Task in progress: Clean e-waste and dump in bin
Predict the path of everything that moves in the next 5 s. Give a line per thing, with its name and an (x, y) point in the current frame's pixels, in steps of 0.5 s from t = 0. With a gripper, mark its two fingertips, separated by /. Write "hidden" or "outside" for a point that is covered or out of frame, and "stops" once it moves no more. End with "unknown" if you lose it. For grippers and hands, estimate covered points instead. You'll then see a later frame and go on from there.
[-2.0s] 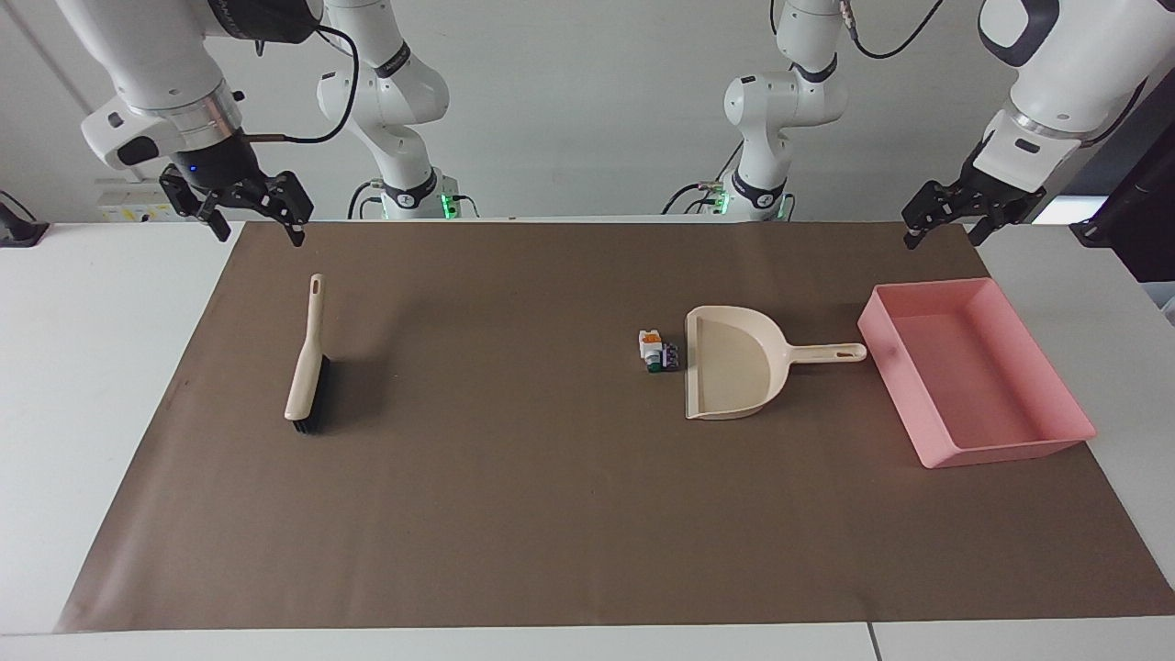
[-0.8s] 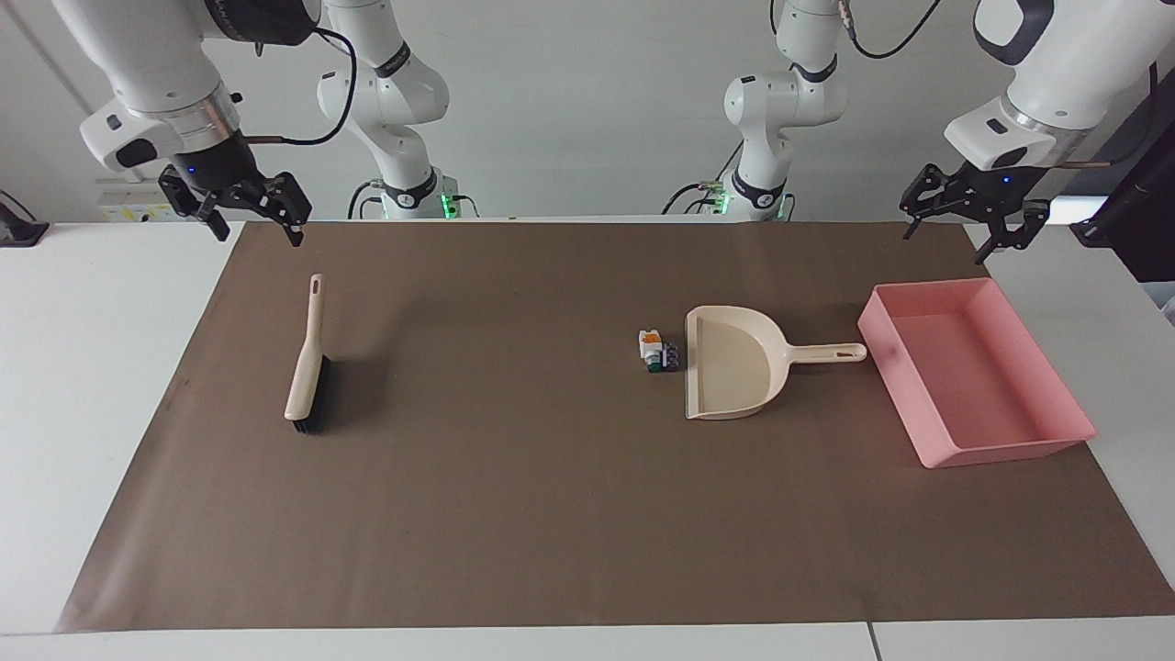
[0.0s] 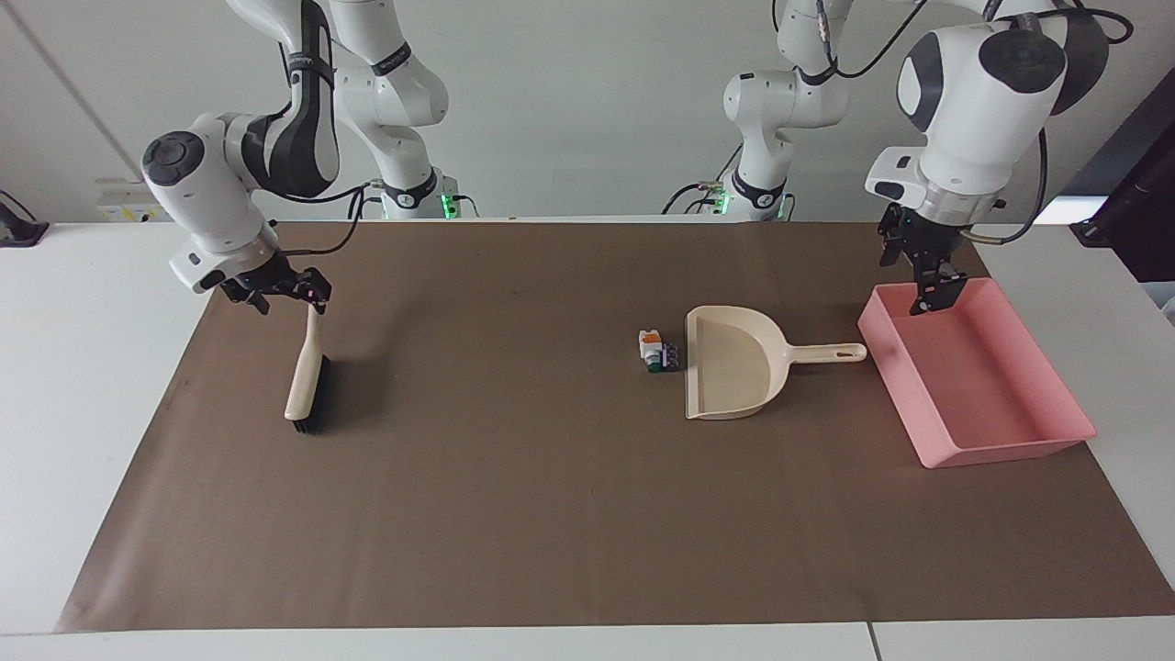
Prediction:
beige hand brush: (308, 364) (308, 364) (308, 364) (308, 364) (307, 365) (339, 363) (438, 356) (534, 340) (588, 343) (618, 337) (648, 333)
robot's left gripper: (892, 263)/(922, 308) (847, 318)/(862, 360) (816, 332)/(828, 372) (806, 335)/(816, 372) (805, 348)/(810, 363) (815, 339)/(822, 354) (820, 326)/(825, 341) (817, 330)/(820, 346) (804, 328)/(808, 344) stops
robot's right gripper: (267, 312)/(320, 311) (288, 316)/(337, 315) (293, 320)/(339, 319) (302, 323)/(331, 322) (311, 324)/(325, 324) (332, 316)/(346, 317) (436, 306)/(450, 306) (528, 291)/(541, 291) (579, 295)/(593, 295) (602, 289)/(615, 289) (630, 291)/(643, 290)

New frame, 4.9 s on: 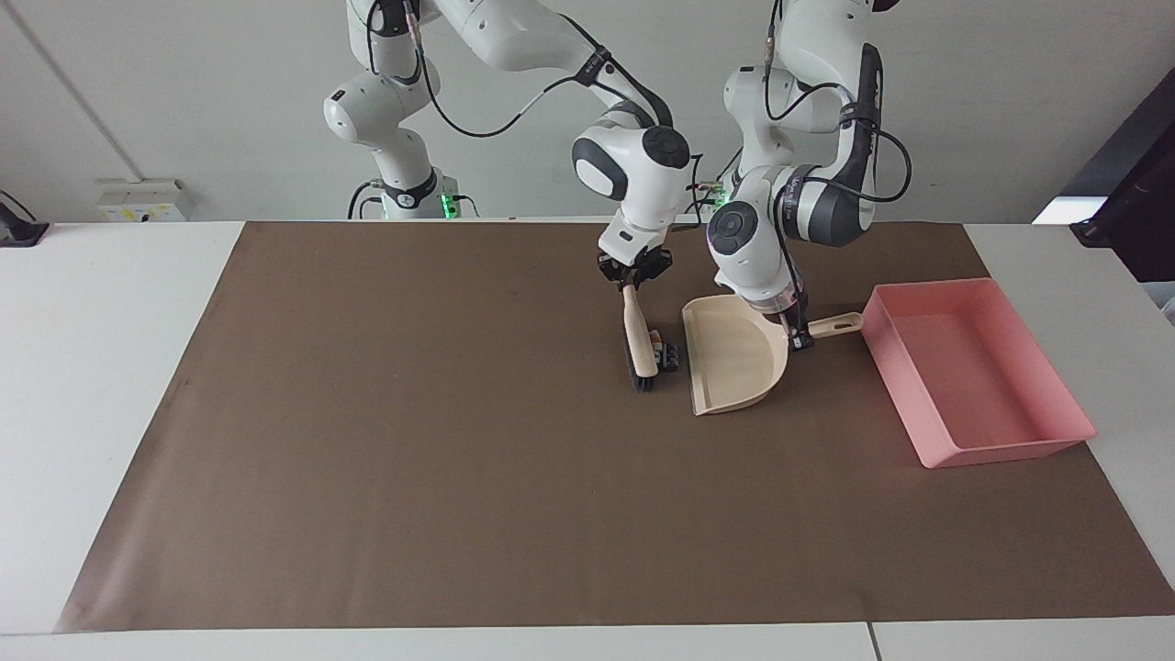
beige hand brush: (639, 334) (691, 327) (708, 314) (636, 280) (486, 284) (371, 327) (323, 362) stops
beige dustpan: (745, 351) (745, 351) (743, 353) (745, 350) (784, 345) (880, 341) (987, 334) (1046, 342) (1050, 347) (1052, 336) (1068, 321)
white and green push-button switch: (655, 349) (709, 345) (730, 347) (732, 344) (771, 338) (867, 332) (974, 325) (1035, 328) (960, 341) (913, 354) (913, 354)
black cylindrical capacitor: (672, 356) (728, 364) (750, 372) (746, 369) (790, 365) (902, 363) (1020, 354) (1078, 358) (948, 374) hidden hidden
robot's left gripper: (804, 328)/(808, 343) (804, 327)/(808, 342) (802, 331)/(806, 346) (802, 337)/(805, 352) (837, 329)/(842, 344) (944, 323)/(955, 338) (1061, 310)/(1074, 325) (1140, 306)/(1153, 322) (1140, 307)/(1151, 325) (1146, 277)/(1158, 295) (1167, 245)/outside
robot's right gripper: (622, 289)/(634, 288) (681, 281)/(694, 279) (701, 276)/(714, 274) (647, 213)/(661, 211) (486, 215)/(501, 215) (345, 270)/(360, 270) (326, 315)/(340, 315) (320, 319)/(333, 319) stops

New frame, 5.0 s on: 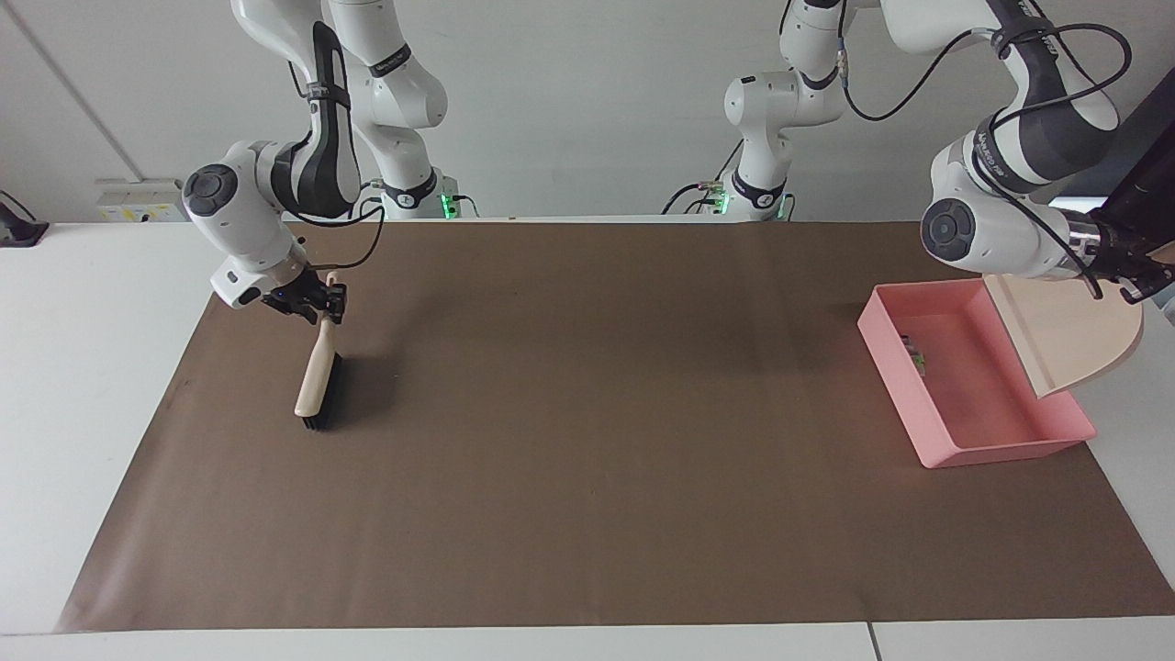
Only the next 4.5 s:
beige dustpan: (1069, 321) (1038, 304) (922, 320) (812, 341) (748, 356) (735, 363) stops
robot's left gripper: (1166, 246)/outside (1128, 237)/(1144, 253) (991, 283)/(1001, 300) (853, 323)/(857, 339) (804, 343)/(807, 358) (793, 339)/(799, 367) (811, 309)/(856, 332) (833, 318)/(889, 317) (917, 271)/(975, 265) (933, 239)/(992, 233)
robot's right gripper: (315, 321)/(338, 321) (303, 318)/(348, 316) (290, 319)/(343, 315) (256, 312)/(318, 310) (182, 232)/(251, 236) (193, 226)/(258, 233) (196, 225)/(263, 232) stops

